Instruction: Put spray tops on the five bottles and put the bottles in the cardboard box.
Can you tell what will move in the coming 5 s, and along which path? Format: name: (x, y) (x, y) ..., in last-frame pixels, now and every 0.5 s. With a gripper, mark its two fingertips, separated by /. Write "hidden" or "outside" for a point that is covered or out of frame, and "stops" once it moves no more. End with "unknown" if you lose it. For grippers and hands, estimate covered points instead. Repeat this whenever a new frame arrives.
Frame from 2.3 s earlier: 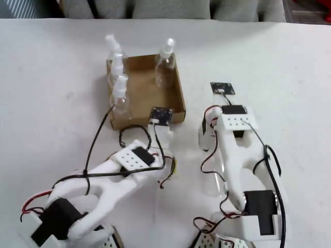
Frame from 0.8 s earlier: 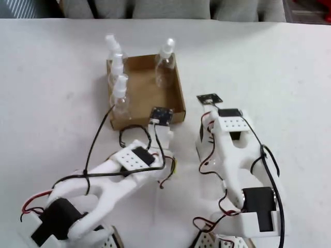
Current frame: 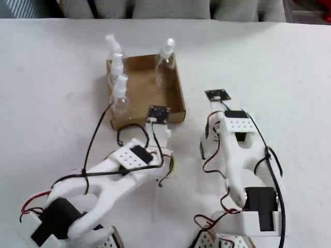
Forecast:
clear plastic bottle: (214, 168) (215, 150) (211, 132) (198, 126) (191, 126) (182, 134) (168, 141) stops
white spray top: (158, 166) (152, 157) (152, 157) (151, 156) (147, 141) (138, 101) (139, 60) (166, 65) (173, 72) (172, 82) (161, 75)
left gripper: (153, 165)/(167, 166) (146, 156)/(160, 156) (146, 156)/(160, 156) (146, 155)/(160, 155) (141, 142)/(156, 142) (131, 103)/(148, 105) (130, 57)/(153, 63) (159, 57)/(179, 66) (167, 65)/(185, 74) (165, 76)/(183, 85) (153, 69)/(172, 77)
right gripper: (203, 159)/(226, 157) (202, 135)/(226, 134) (196, 123)/(222, 119) (182, 119)/(208, 114) (174, 119)/(199, 112) (165, 129)/(189, 119) (152, 139)/(173, 126) stops

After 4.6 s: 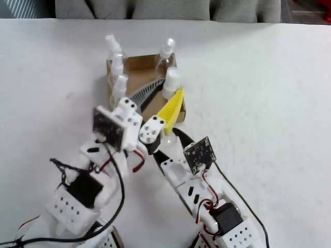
clear plastic bottle: (168, 142) (168, 142) (168, 142) (168, 142) (170, 143) (171, 143) (175, 137) (181, 125) (181, 110) (175, 96) (168, 86)
white spray top: (172, 84) (158, 72) (160, 76) (164, 90) (169, 105) (174, 116) (179, 112) (189, 104) (192, 91) (189, 78) (174, 66)
left gripper: (165, 79)/(183, 87) (149, 66)/(170, 75) (153, 71)/(172, 79) (157, 86)/(175, 93) (162, 101)/(189, 119) (164, 111)/(200, 140) (140, 113)/(179, 139) (111, 116)/(130, 125) (100, 124)/(105, 124) (99, 136)/(104, 136) (99, 136)/(105, 137)
right gripper: (152, 141)/(172, 127) (152, 141)/(172, 127) (152, 141)/(172, 127) (152, 141)/(172, 127) (154, 140)/(175, 128) (156, 140)/(178, 129) (161, 135)/(184, 123) (167, 121)/(194, 112) (168, 103)/(198, 96) (164, 84)/(198, 80) (154, 74)/(180, 68)

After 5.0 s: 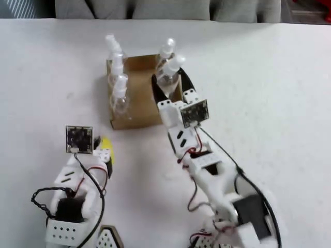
clear plastic bottle: (165, 70) (165, 70) (165, 70) (165, 70) (165, 70) (165, 70) (165, 70) (165, 71) (165, 72) (162, 69) (157, 64)
white spray top: (168, 49) (168, 49) (168, 49) (168, 49) (168, 49) (168, 49) (168, 49) (168, 50) (168, 50) (161, 44) (147, 33)
right gripper: (154, 74)/(180, 68) (159, 73)/(184, 67) (159, 77)/(182, 70) (158, 80)/(179, 72) (157, 80)/(178, 72) (157, 79)/(177, 71) (157, 80)/(178, 72) (157, 85)/(180, 76) (158, 90)/(183, 80) (159, 90)/(184, 80) (160, 87)/(185, 79)

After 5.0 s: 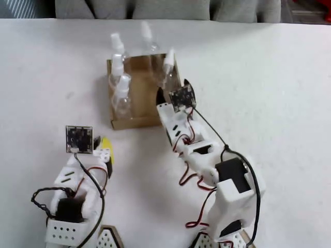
clear plastic bottle: (168, 91) (167, 96) (167, 96) (167, 96) (167, 96) (167, 94) (167, 92) (168, 91) (170, 87) (176, 84) (184, 84)
white spray top: (169, 62) (167, 73) (167, 73) hidden hidden hidden hidden hidden hidden hidden hidden
clear plastic bottle: (157, 64) (144, 64) (144, 64) (144, 64) (144, 64) (141, 62) (138, 60) (137, 59) (138, 60) (144, 70) (148, 75)
white spray top: (147, 33) (118, 42) (118, 42) (118, 42) (118, 42) (115, 41) (111, 39) (108, 39) (105, 42) (112, 52) (116, 58)
clear bottle with spray top: (119, 58) (115, 60) (115, 60) (115, 60) (115, 60) (115, 61) (114, 62) (113, 62) (114, 61) (117, 62) (118, 62)
right gripper: (160, 87)/(185, 79) (160, 87)/(185, 79) (163, 78)/(189, 73) (159, 81)/(183, 76) (154, 93)/(178, 85) (153, 96)/(176, 87) (154, 96)/(176, 88) (157, 94)/(177, 87) (159, 85)/(180, 80) (166, 81)/(186, 77) (174, 80)/(194, 77)

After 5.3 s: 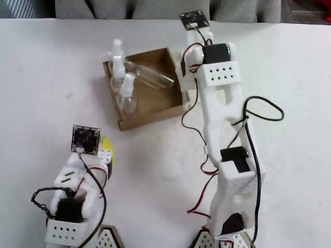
clear plastic bottle: (190, 85) (198, 104) (201, 137) (188, 153) (181, 158) (183, 158) (185, 158) (187, 158) stops
right gripper: (180, 83)/(200, 79) (188, 117)/(208, 112) (192, 142)/(215, 135) (187, 137)/(208, 123) (175, 123)/(194, 105) (163, 111)/(179, 91) (151, 98)/(165, 78) (145, 93)/(158, 72) (146, 91)/(158, 70) (148, 89)/(159, 70) (150, 89)/(159, 72)

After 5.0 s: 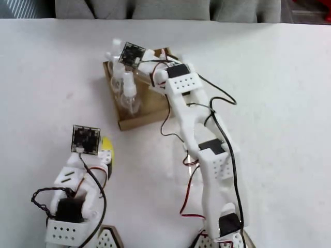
white spray top: (183, 65) (183, 65) (183, 65) hidden hidden hidden hidden (192, 63) (192, 63) hidden hidden
clear plastic bottle: (147, 76) (146, 78) (145, 78) (150, 74) (155, 69) (159, 65) (176, 64) (208, 65) (212, 84) (213, 93) (213, 99)
white spray top: (114, 58) (112, 61) (112, 59) (115, 56) (117, 53) (120, 50) stops
cardboard box: (146, 88) (146, 88) (146, 88) (148, 88) (151, 87) stops
clear bottle with spray top: (119, 79) (119, 80) (117, 79) (121, 78) (125, 77) (128, 76) stops
clear bottle with spray top: (118, 62) (117, 63) (116, 62) (120, 61) (123, 61) (127, 60) stops
right gripper: (150, 89)/(159, 72) (149, 92)/(159, 74) (149, 94)/(159, 75) (153, 90)/(165, 74) (157, 87)/(171, 72) (161, 84)/(176, 71) (178, 82)/(193, 70) (200, 83)/(220, 77) (204, 95)/(225, 89) (197, 94)/(219, 88) (187, 90)/(210, 84)

